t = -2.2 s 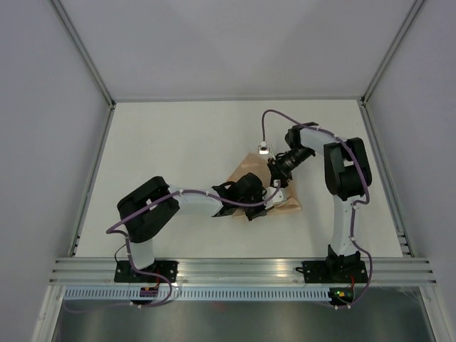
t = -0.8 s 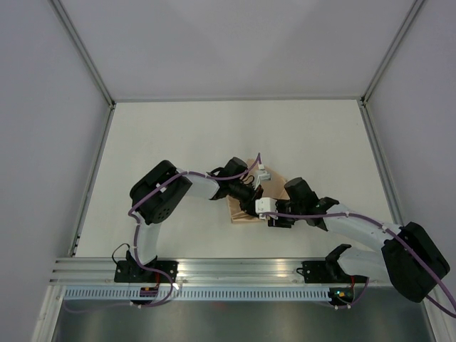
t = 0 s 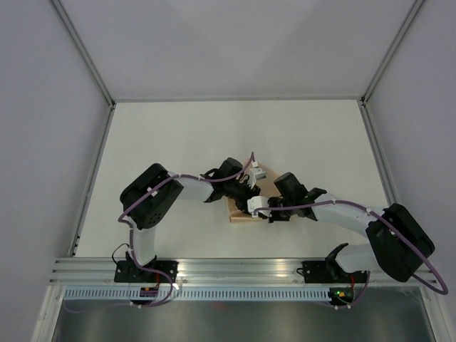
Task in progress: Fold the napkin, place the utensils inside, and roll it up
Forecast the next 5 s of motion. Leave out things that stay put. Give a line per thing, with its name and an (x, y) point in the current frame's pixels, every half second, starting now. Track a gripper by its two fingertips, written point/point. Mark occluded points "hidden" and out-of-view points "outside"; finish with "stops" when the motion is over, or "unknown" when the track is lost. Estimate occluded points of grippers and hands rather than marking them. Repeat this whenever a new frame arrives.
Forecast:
peach cloth napkin: (259, 196) (257, 199) (254, 199) (254, 199) (256, 200) (257, 200) (257, 201) (257, 200) (260, 205) (255, 210) (251, 212)
robot's left gripper: (259, 211)/(262, 215) (227, 173)/(235, 175) (194, 145)/(206, 147) (233, 162)/(243, 173) (255, 215)/(257, 228) (256, 218)/(258, 231) (261, 222)/(261, 224) (265, 220)/(265, 220) (266, 222)/(266, 222) (264, 226)/(264, 226) (264, 228)/(264, 228)
robot's right gripper: (268, 216)/(268, 216) (266, 219)/(266, 219) (262, 219)/(262, 219) (262, 219)/(262, 219) (262, 223)/(262, 223) (263, 224)/(263, 224) (264, 224)/(264, 224) (264, 208)/(264, 203) (282, 173)/(285, 165) (280, 213)/(281, 198) (271, 232)/(268, 217)

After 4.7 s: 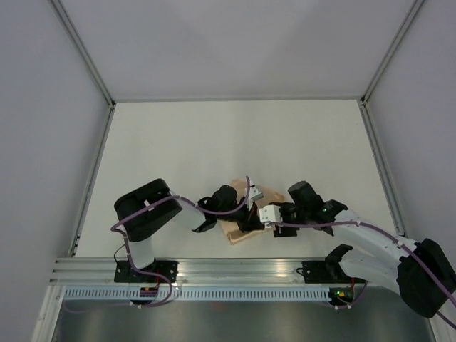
peach cloth napkin: (252, 212) (251, 212) (247, 212) (244, 208) (240, 200) (240, 200) (244, 204) (250, 210) (255, 216) (256, 217) (251, 217)
robot's left gripper: (264, 227)/(264, 227) (264, 228)/(264, 228) (251, 217)/(256, 223) (223, 158)/(233, 160) (191, 127)/(205, 130) (218, 148)/(229, 161) (253, 215)/(257, 230) (255, 224)/(259, 240) (259, 226)/(263, 239) (260, 232)/(261, 235) (255, 232)/(257, 235)
robot's right gripper: (276, 231)/(273, 215) (268, 230)/(267, 223) (265, 227)/(264, 224) (263, 224)/(263, 221) (255, 217)/(254, 214) (255, 216)/(254, 214) (263, 231)/(263, 230) (268, 236)/(268, 235) (269, 236)/(269, 235) (267, 232)/(267, 229) (265, 183)/(266, 176)

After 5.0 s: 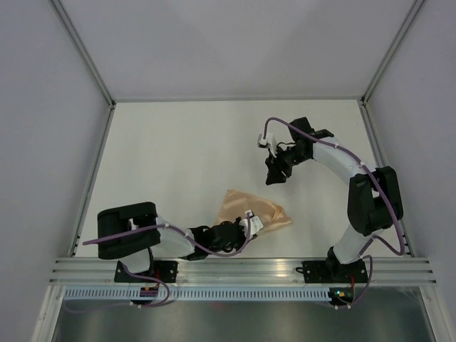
peach cloth napkin: (250, 217) (245, 220) (246, 223) (247, 223) (247, 223) (244, 222) (241, 221) (245, 220) (249, 221) (254, 224) (254, 224)
robot's left gripper: (255, 232)/(256, 235) (250, 232)/(251, 234) (257, 234)/(258, 236) (257, 234)/(258, 235) (256, 234)/(257, 235) (237, 210)/(242, 213) (197, 144)/(210, 146) (202, 138)/(214, 144) (251, 191)/(259, 205) (251, 224)/(255, 238) (256, 229)/(259, 241)
robot's right gripper: (266, 183)/(267, 175) (273, 193)/(273, 181) (269, 228)/(265, 212) (267, 244)/(261, 229) (260, 234)/(259, 230) (259, 234)/(257, 231) (256, 233)/(255, 231) (256, 230)/(255, 228) (259, 233)/(259, 232) (262, 237)/(262, 235) (264, 238)/(263, 237)

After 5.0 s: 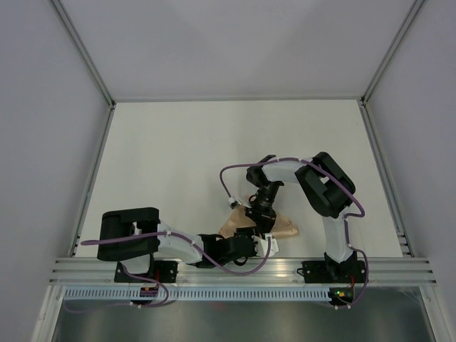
robot's left gripper: (256, 229)/(259, 241) (260, 236)/(261, 238) (260, 235)/(260, 237) (260, 232)/(261, 234) (260, 231)/(261, 232) (260, 230)/(261, 231) (251, 223)/(256, 226) (221, 172)/(230, 175) (206, 150)/(218, 158) (252, 185)/(261, 200) (242, 190)/(255, 205)
robot's right gripper: (264, 238)/(264, 237) (265, 238)/(265, 236) (261, 199)/(261, 191) (278, 192)/(280, 179) (275, 234)/(272, 218) (268, 234)/(266, 226) (265, 230)/(264, 228) (262, 231)/(261, 230) stops

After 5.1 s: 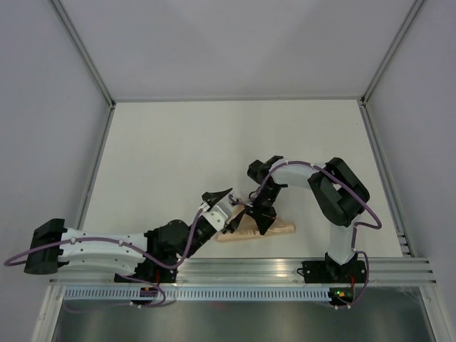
robot's left gripper: (235, 189)/(250, 205) (250, 201)/(261, 219) (248, 201)/(260, 220) (240, 199)/(253, 222) (260, 226)/(263, 246) (257, 231)/(261, 250) (258, 230)/(261, 241) (260, 231)/(262, 236) (262, 230)/(264, 235) (263, 228)/(265, 231) (264, 226)/(266, 228)
robot's right gripper: (261, 234)/(261, 233) (261, 234)/(261, 233) (262, 235)/(261, 234) (262, 235)/(261, 234) (262, 235)/(261, 234) (262, 235)/(261, 234) (261, 235)/(261, 234) (263, 234)/(263, 229) (271, 185)/(274, 176) (277, 202)/(279, 189) (272, 228)/(271, 214)

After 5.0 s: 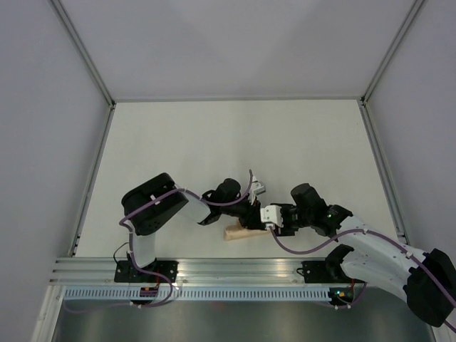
peach cloth napkin: (261, 225) (261, 224) (260, 224) (256, 223) (248, 221) (247, 216) (247, 215) stops
robot's left gripper: (264, 226)/(266, 228) (264, 225)/(266, 227) (260, 222)/(263, 226) (237, 193)/(245, 198) (207, 157)/(222, 164) (210, 159)/(224, 172) (243, 195)/(251, 213) (244, 220)/(247, 235) (245, 214)/(251, 229) (246, 212)/(250, 222) (256, 215)/(258, 220)
robot's right gripper: (272, 229)/(271, 215) (271, 234)/(269, 222) (266, 227)/(266, 223) (266, 229)/(264, 224) (257, 224)/(256, 220) (256, 222)/(255, 219) (256, 222)/(255, 219) (255, 222)/(255, 219) (255, 221)/(255, 219) (255, 221)/(255, 219) (263, 219)/(263, 212)

